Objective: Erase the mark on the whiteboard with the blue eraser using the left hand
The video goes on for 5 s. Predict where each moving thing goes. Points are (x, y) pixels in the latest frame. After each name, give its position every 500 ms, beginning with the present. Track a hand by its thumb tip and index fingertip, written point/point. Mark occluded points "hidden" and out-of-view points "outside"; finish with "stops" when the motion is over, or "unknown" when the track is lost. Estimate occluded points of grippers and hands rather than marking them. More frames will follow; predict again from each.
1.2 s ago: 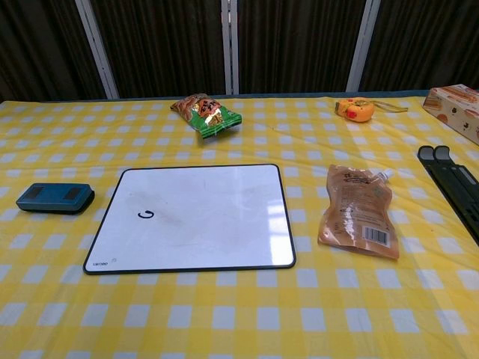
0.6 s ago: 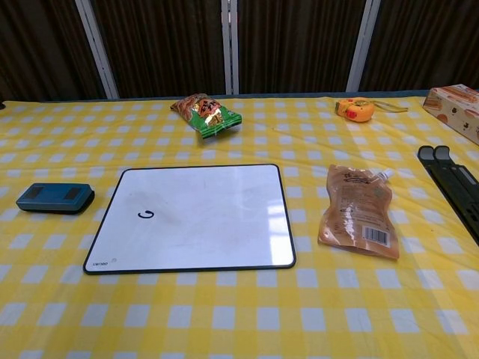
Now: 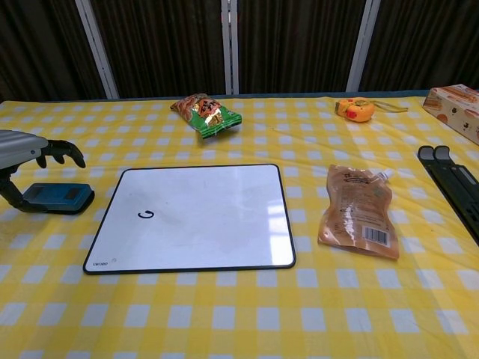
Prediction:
blue eraser: (55, 198) (56, 197) (76, 192) (144, 194) (171, 212) (166, 214) (158, 212) (157, 217) (129, 192) (76, 176) (43, 187)
left hand: (46, 209)/(83, 166) (52, 210)/(80, 176) (75, 205)/(94, 176) (143, 208)/(162, 178) (171, 225)/(190, 196) (166, 227)/(185, 197) (159, 225)/(177, 196) (158, 230)/(177, 201) (130, 205)/(147, 176) (78, 188)/(94, 160) (46, 200)/(62, 171)

